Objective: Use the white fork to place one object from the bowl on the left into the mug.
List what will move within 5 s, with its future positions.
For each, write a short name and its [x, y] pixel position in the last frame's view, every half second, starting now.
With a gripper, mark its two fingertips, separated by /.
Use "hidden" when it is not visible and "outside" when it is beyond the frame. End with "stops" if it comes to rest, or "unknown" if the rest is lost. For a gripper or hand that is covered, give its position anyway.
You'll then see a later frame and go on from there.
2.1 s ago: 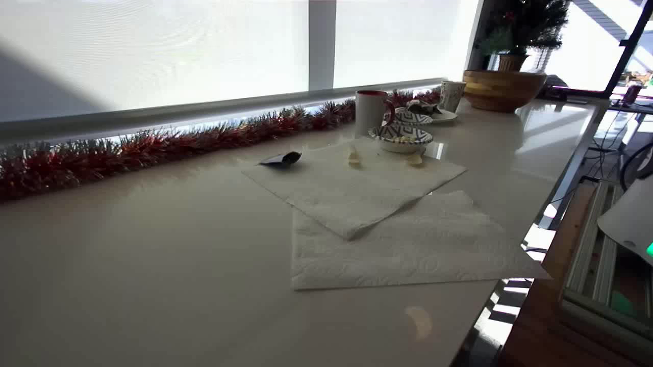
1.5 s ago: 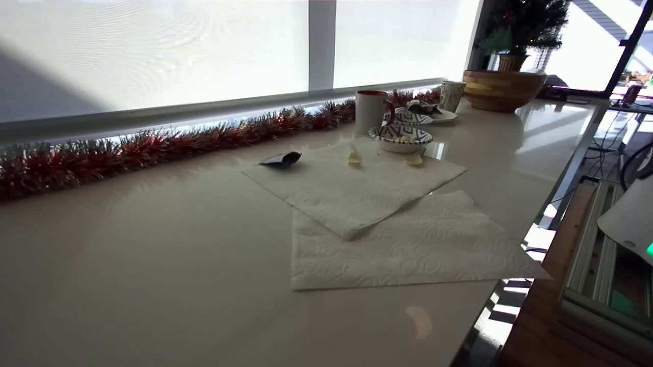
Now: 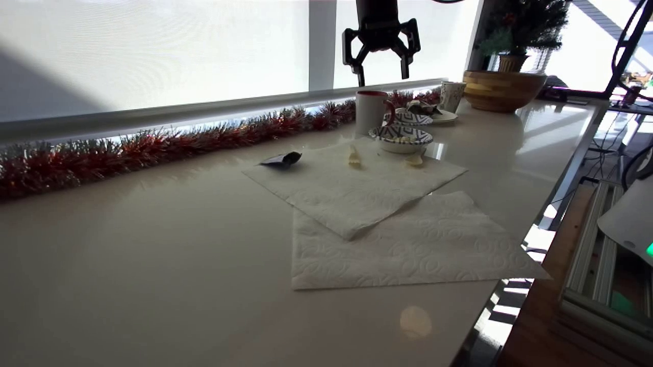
white plastic fork: [353, 156] [353, 156] [353, 156] [353, 156] [353, 156] [353, 156] [355, 156] [362, 136] [375, 92] [387, 43] [391, 40]
gripper: [404, 78]/[364, 86] [400, 83]/[361, 89] [393, 102]/[355, 101] [379, 121]/[340, 118] [366, 140]/[343, 139] [364, 149]/[345, 149] [360, 155]/[353, 155] [358, 142]/[352, 142] [375, 93]/[369, 95] [391, 36]/[385, 38] [390, 28]/[384, 31]

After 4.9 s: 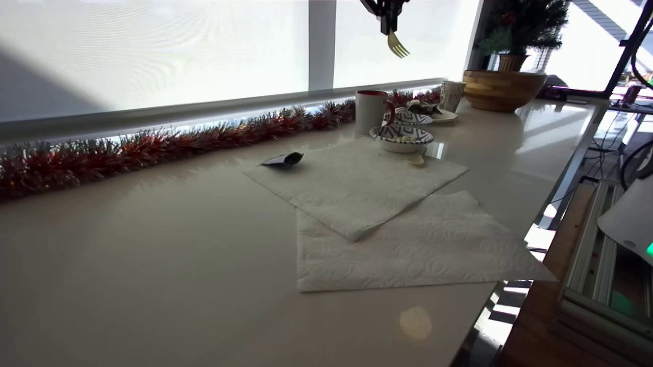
white plastic fork: [392, 37] [387, 62] [393, 87] [390, 75] [398, 80] [402, 97] [402, 108] [400, 114] [395, 110] [388, 107] [384, 105]
gripper: [391, 29]/[385, 31] [386, 57]/[382, 58] [394, 80]/[389, 81] [393, 70]/[388, 71] [401, 81]/[397, 81] [404, 98]/[400, 99] [404, 109]/[400, 110] [402, 116]/[398, 117] [396, 114]/[393, 115] [387, 108]/[383, 108] [386, 108]/[382, 109]

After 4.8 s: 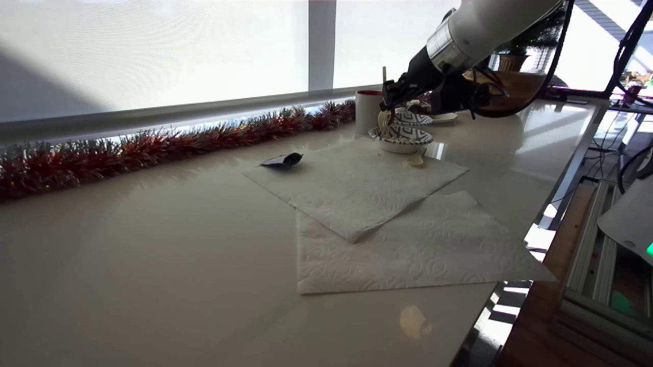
white plastic fork: [384, 105] [386, 106] [386, 106] [387, 108] [388, 111] [388, 110] [388, 106] [387, 102] [385, 78] [385, 32] [389, 23]
gripper: [385, 107]/[382, 108] [387, 109]/[383, 110] [387, 110]/[383, 110] [389, 112]/[385, 113] [391, 114]/[388, 115] [392, 117]/[388, 118] [392, 119]/[389, 120] [389, 106]/[385, 107] [387, 91]/[383, 92] [388, 28]/[384, 28] [392, 21]/[388, 20]

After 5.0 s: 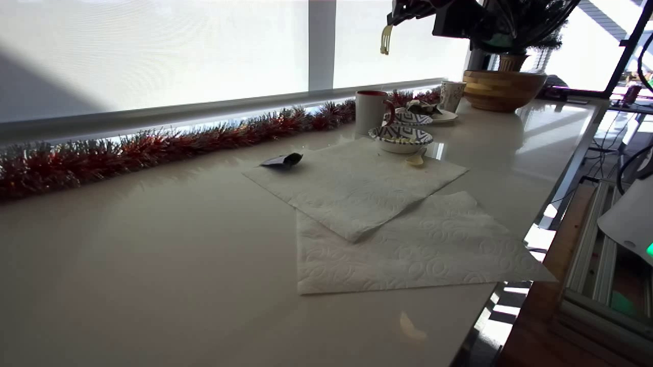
white plastic fork: [389, 23] [386, 31] [384, 38] [393, 45] [395, 49] [396, 53] [397, 54] [398, 55] [397, 62] [393, 72] [388, 78]
gripper: [392, 21]/[388, 20] [390, 23]/[386, 23] [386, 36]/[382, 35] [394, 45]/[390, 44] [397, 51]/[393, 50] [397, 52]/[393, 51] [397, 54]/[393, 52] [398, 54]/[394, 51] [398, 63]/[394, 60] [396, 74]/[393, 71] [389, 79]/[386, 76]

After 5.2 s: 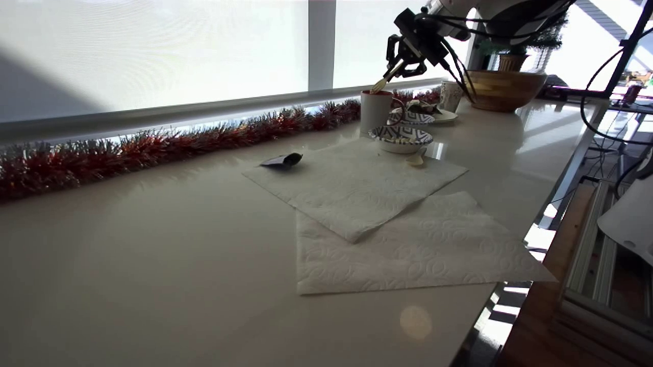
white plastic fork: [386, 79] [384, 80] [393, 77] [402, 72] [408, 75] [406, 74] [406, 76] [408, 77] [403, 71] [405, 72] [411, 77]
gripper: [388, 79]/[385, 76] [385, 82]/[382, 79] [389, 74]/[386, 71] [403, 72]/[399, 69] [411, 77]/[408, 74] [409, 75]/[406, 72] [406, 78]/[403, 75] [409, 79]/[406, 77] [404, 73]/[401, 71] [405, 74]/[402, 71] [412, 79]/[409, 77]

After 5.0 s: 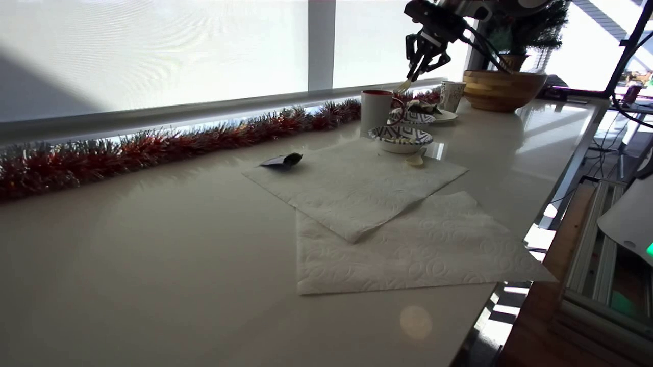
white plastic fork: [411, 77] [404, 72] [397, 67] [387, 75] [384, 85] [382, 90] [378, 94] [377, 111] [371, 124] [365, 143] [370, 158]
gripper: [412, 79]/[409, 77] [409, 77]/[406, 75] [401, 71]/[398, 68] [386, 76]/[382, 73] [384, 94]/[379, 92] [378, 96]/[372, 94] [377, 98]/[372, 97] [379, 115]/[373, 114] [373, 128]/[367, 127] [367, 144]/[362, 143] [367, 135]/[347, 134]

